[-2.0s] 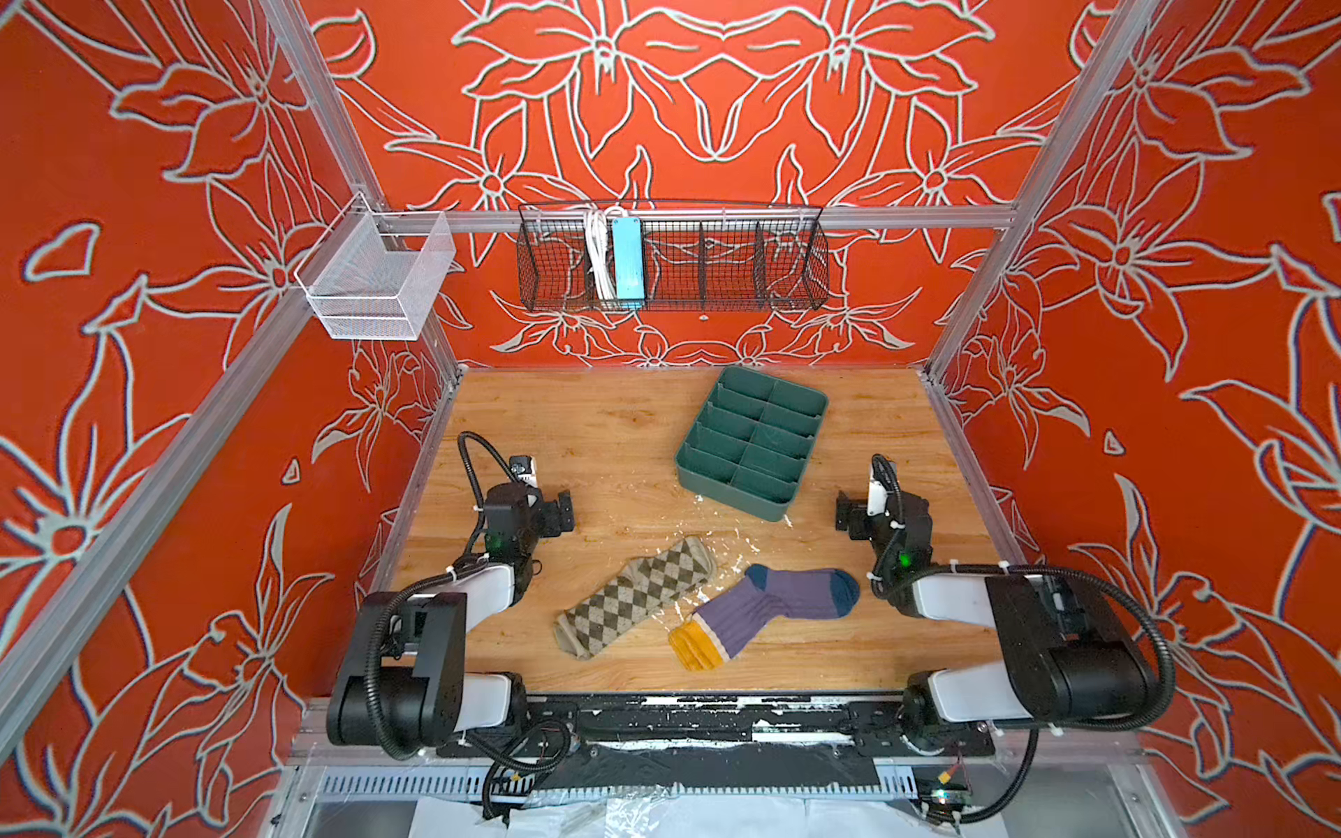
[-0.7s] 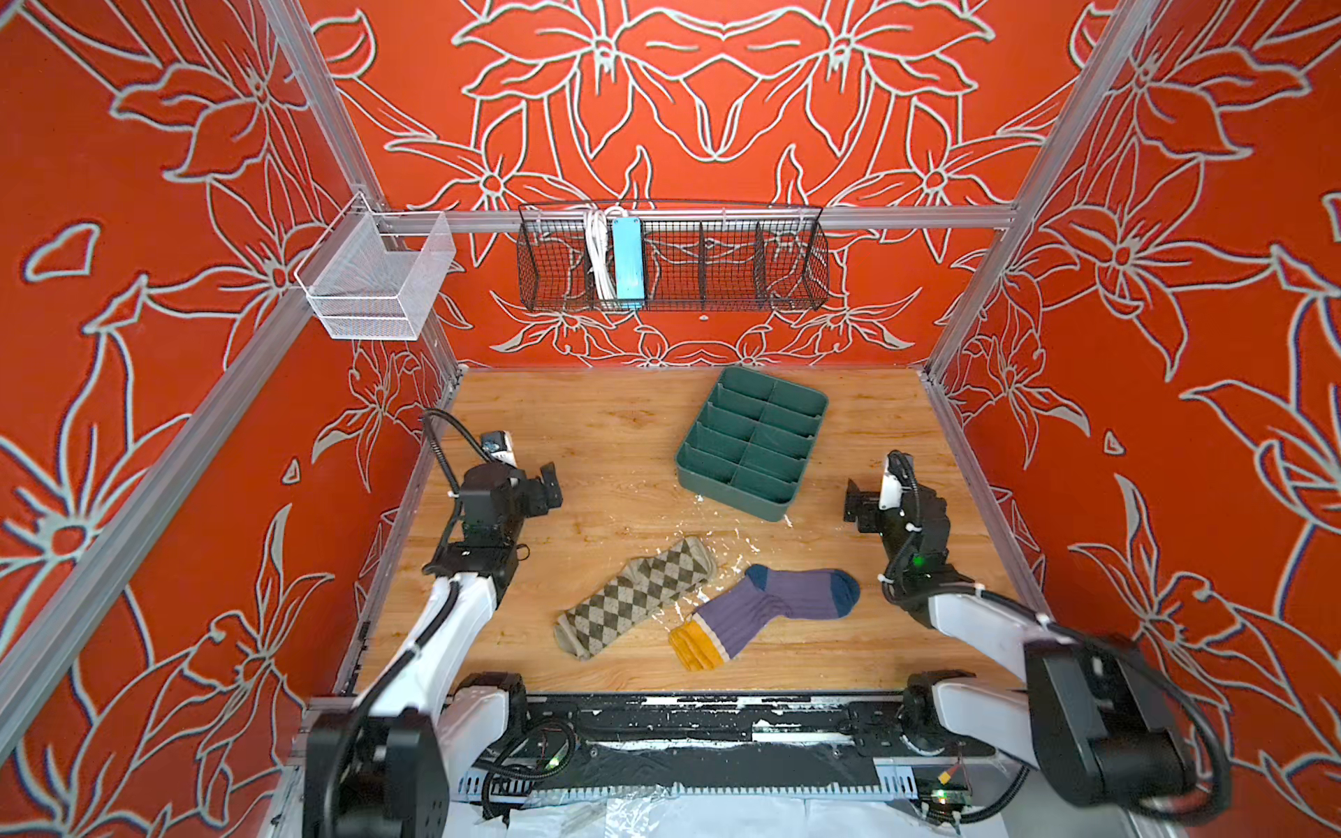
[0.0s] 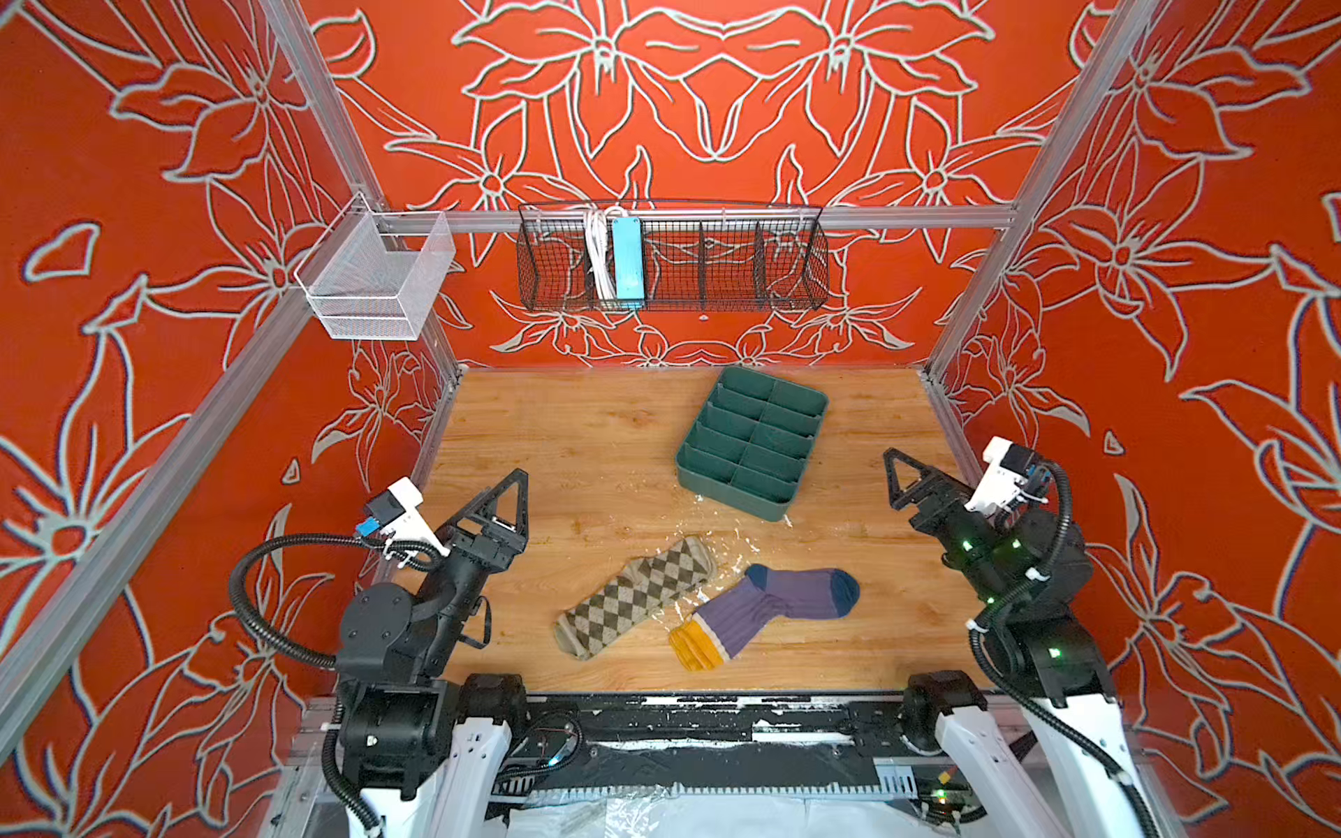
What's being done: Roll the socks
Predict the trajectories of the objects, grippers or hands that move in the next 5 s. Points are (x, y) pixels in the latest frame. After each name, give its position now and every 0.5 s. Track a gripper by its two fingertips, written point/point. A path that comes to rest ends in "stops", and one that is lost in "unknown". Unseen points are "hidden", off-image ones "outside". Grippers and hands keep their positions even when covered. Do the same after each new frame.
green divided tray: (752, 442) (752, 442) (752, 442) (750, 440) (696, 436) (628, 451) stops
purple socks with yellow cuffs: (763, 610) (763, 610) (763, 610) (763, 610) (763, 610) (763, 610) (763, 610) (763, 610) (763, 609) (765, 597) (764, 551)
left gripper: (520, 469)/(522, 513) (566, 488)/(580, 503) (587, 488)/(599, 509) (608, 497)/(618, 522) (610, 488)/(620, 513) (610, 492)/(616, 517) (631, 499)/(628, 528) (686, 559)/(660, 598) (698, 597)/(663, 633) (699, 585)/(668, 624) (693, 570)/(661, 616)
right gripper: (886, 450)/(895, 503) (824, 438)/(811, 467) (796, 446)/(792, 463) (796, 440)/(792, 455) (742, 429)/(738, 444) (677, 438)/(672, 455) (695, 437)/(690, 458) (776, 461)/(781, 491) (782, 561)/(831, 578) (777, 543)/(830, 559) (744, 484)/(791, 488)

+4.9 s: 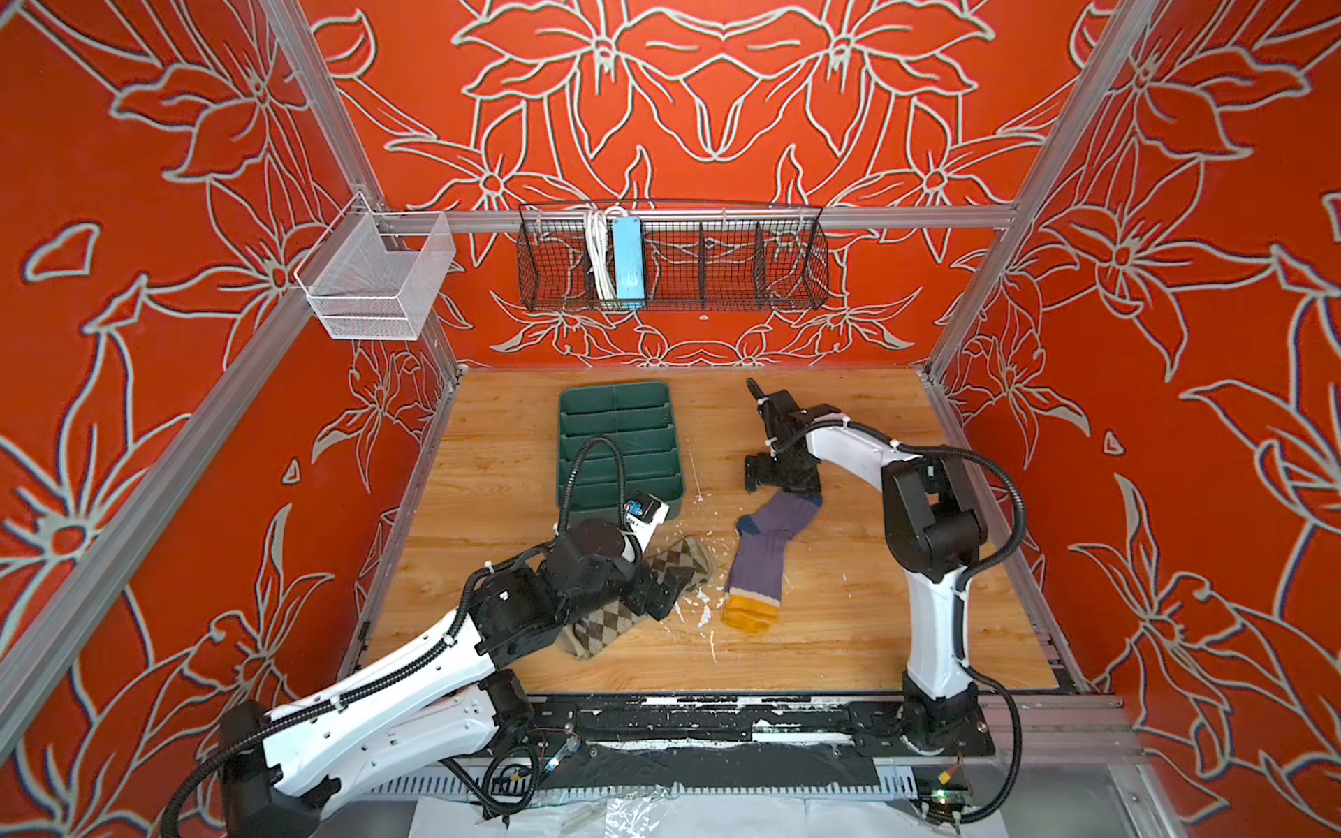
brown argyle socks: (635, 595) (635, 595) (635, 595) (631, 597) hidden hidden (593, 570) stops
left gripper: (694, 570)/(664, 616) (689, 572)/(650, 618) (601, 526)/(574, 599) (578, 517)/(555, 595) (626, 533)/(601, 593) (674, 549)/(646, 591) (720, 619)/(714, 642) (749, 615)/(741, 626) (758, 609)/(749, 619) (757, 609)/(735, 620) (744, 599)/(710, 614)
right gripper: (750, 488)/(798, 492) (721, 469)/(763, 469) (660, 580)/(681, 593) (606, 610)/(627, 624) (650, 554)/(673, 567) (695, 498)/(719, 509) (796, 482)/(838, 505) (836, 494)/(878, 528) (844, 500)/(883, 527) (860, 512)/(882, 549) (836, 545)/(872, 587)

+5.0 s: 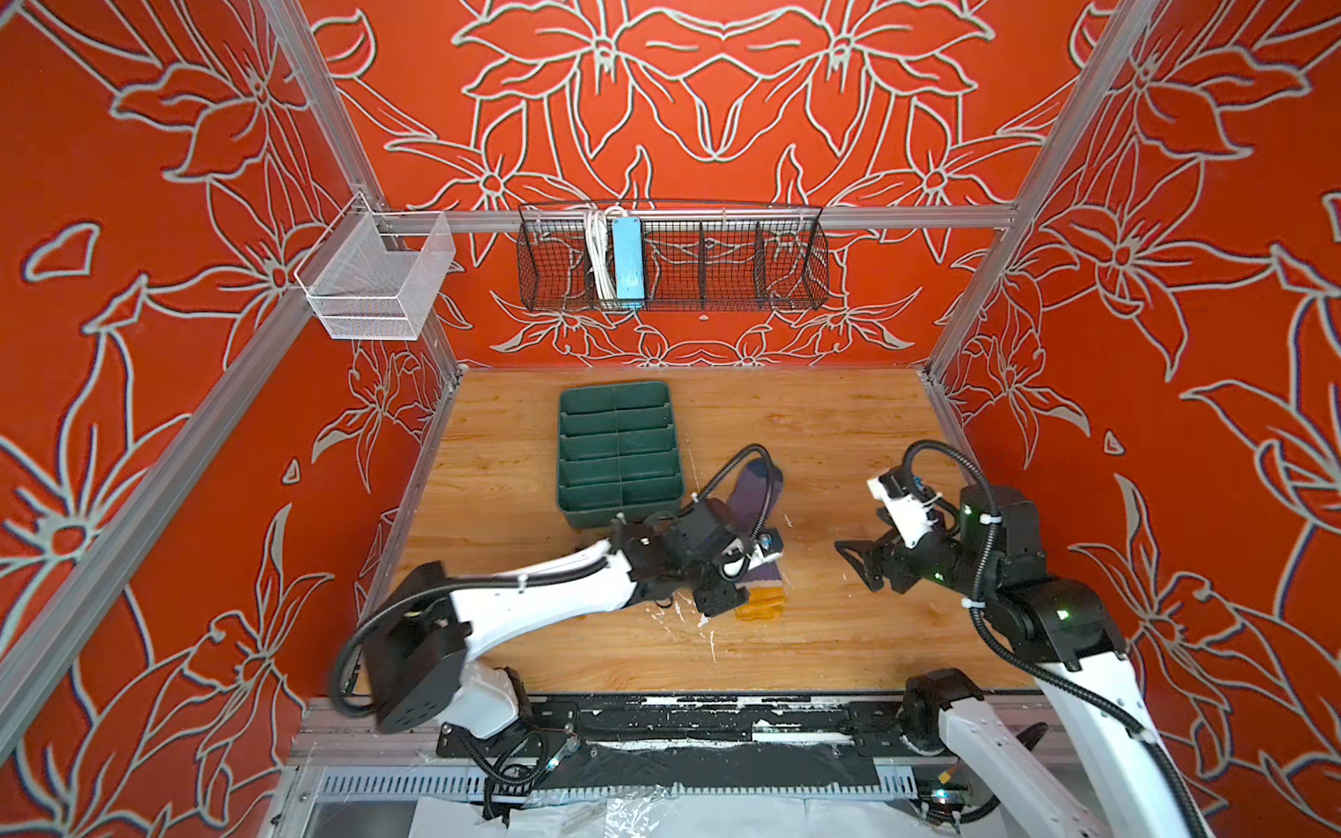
left gripper: (744, 599)/(710, 614) (698, 576)/(675, 608) (689, 572)/(670, 605) (673, 603)/(656, 631) (717, 616)/(706, 637) (735, 607)/(726, 620) (745, 598)/(736, 609) stops
right gripper: (836, 545)/(872, 587) (790, 603)/(809, 637) (758, 601)/(777, 626) (746, 599)/(765, 612) (748, 597)/(763, 612) (748, 597)/(763, 612) (750, 595)/(764, 608) (757, 588)/(774, 600) (817, 529)/(843, 559) (829, 578)/(850, 615) (771, 616)/(788, 647)

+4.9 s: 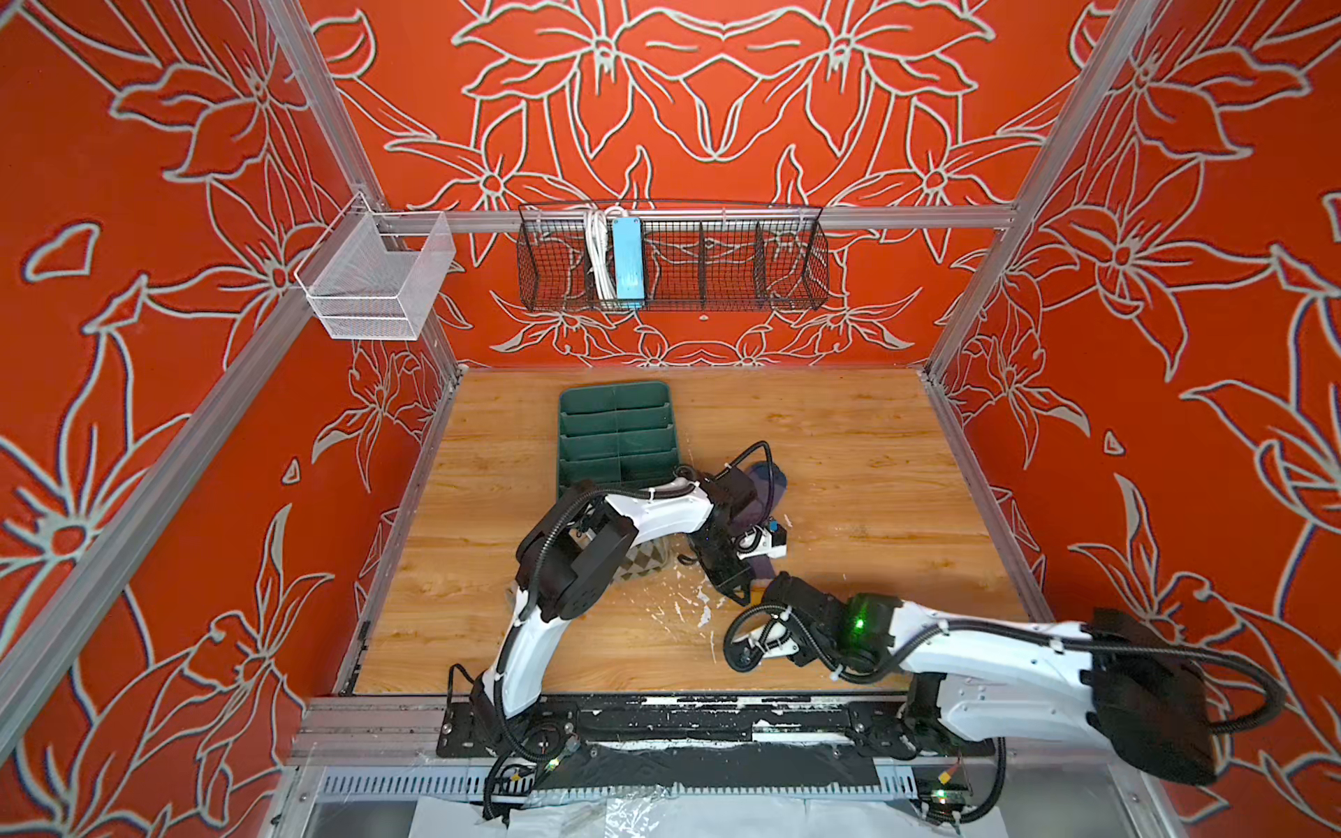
left gripper: (750, 597)/(742, 603) (741, 589)/(731, 595) (718, 550)/(695, 565) (657, 546)/(639, 564) (709, 592)/(696, 604) (746, 617)/(735, 625) (750, 610)/(740, 618) (754, 617)/(738, 622) (754, 607)/(746, 614) stops
right gripper: (773, 616)/(790, 647) (759, 613)/(778, 642) (748, 618)/(768, 640) (746, 618)/(761, 630) (746, 615)/(761, 628) (746, 612)/(761, 625) (759, 591)/(773, 605) (819, 514)/(831, 542) (820, 528)/(850, 568) (792, 618)/(807, 655) (766, 612)/(783, 642)

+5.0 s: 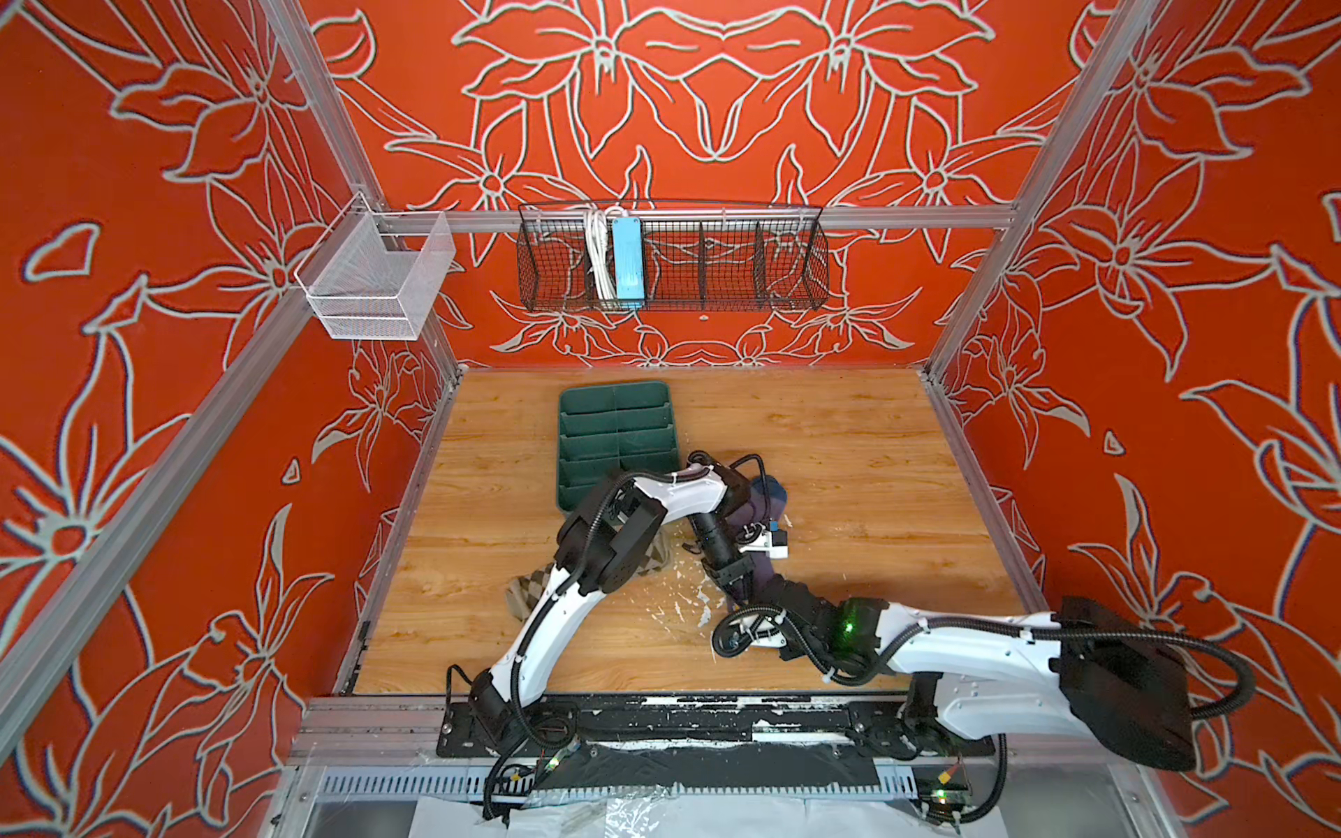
left gripper: (754, 603)/(746, 610) (708, 531)/(694, 548) (689, 539)/(672, 558) (717, 597)/(703, 610) (745, 598)/(734, 609) stops
right gripper: (767, 612)/(784, 643) (759, 609)/(777, 631) (751, 606)/(767, 621) (749, 594)/(763, 606) (750, 579)/(765, 590) (753, 575)/(768, 585) (783, 569)/(801, 581) (797, 589)/(818, 604) (807, 615)/(830, 633) (787, 617)/(808, 639) (761, 614)/(777, 639)

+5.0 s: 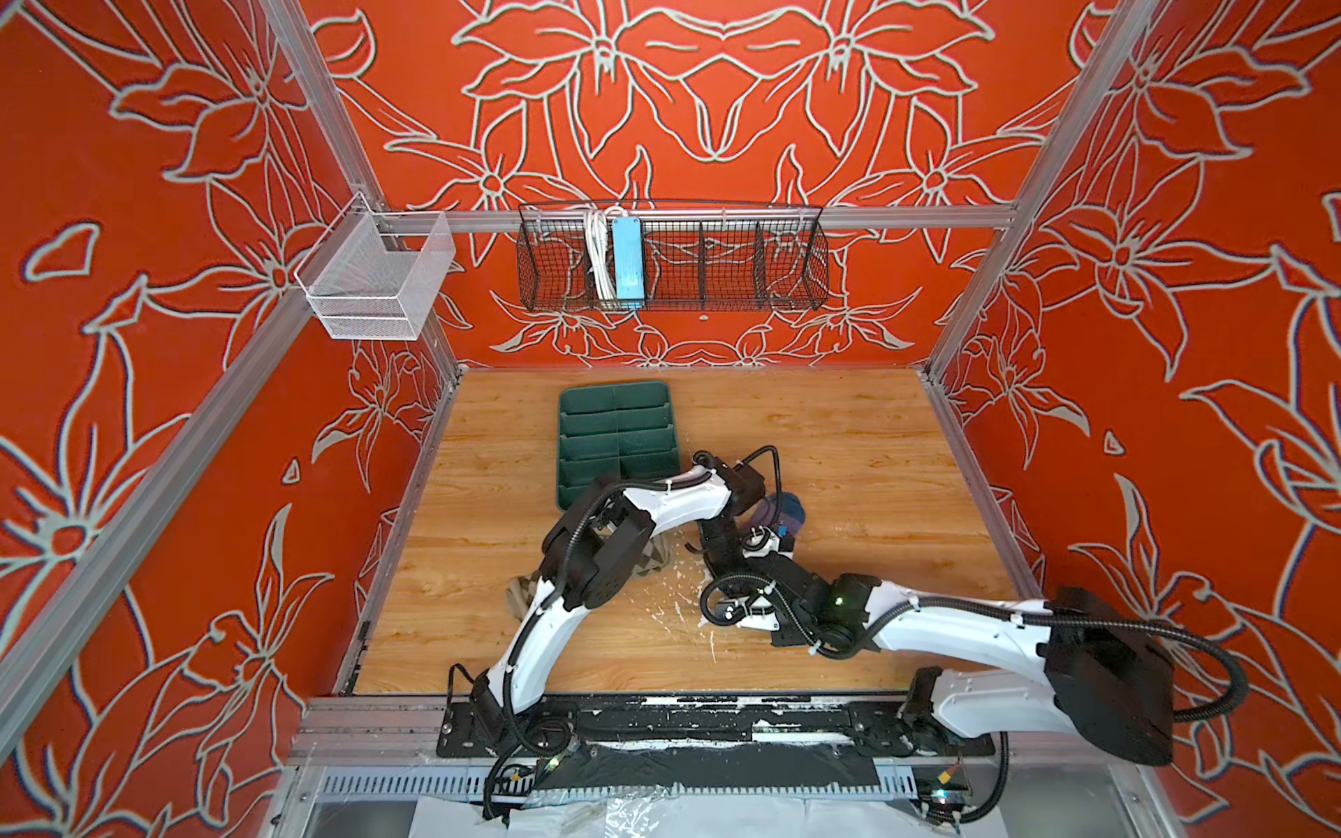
left gripper: (744, 595)/(733, 601) (690, 549)/(672, 566) (686, 574)/(664, 596) (733, 614)/(719, 628) (748, 603)/(738, 613) (750, 601)/(740, 612) (756, 605)/(738, 610) (754, 600)/(743, 606) (750, 591)/(740, 598) (734, 557)/(719, 566) (685, 510)/(663, 530)
right gripper: (761, 614)/(777, 639) (757, 610)/(773, 627) (755, 603)/(771, 615) (756, 595)/(771, 606) (759, 590)/(774, 601) (782, 562)/(799, 577) (847, 471)/(853, 509) (800, 588)/(826, 610) (771, 609)/(790, 636) (760, 608)/(778, 631) (756, 604)/(772, 619)

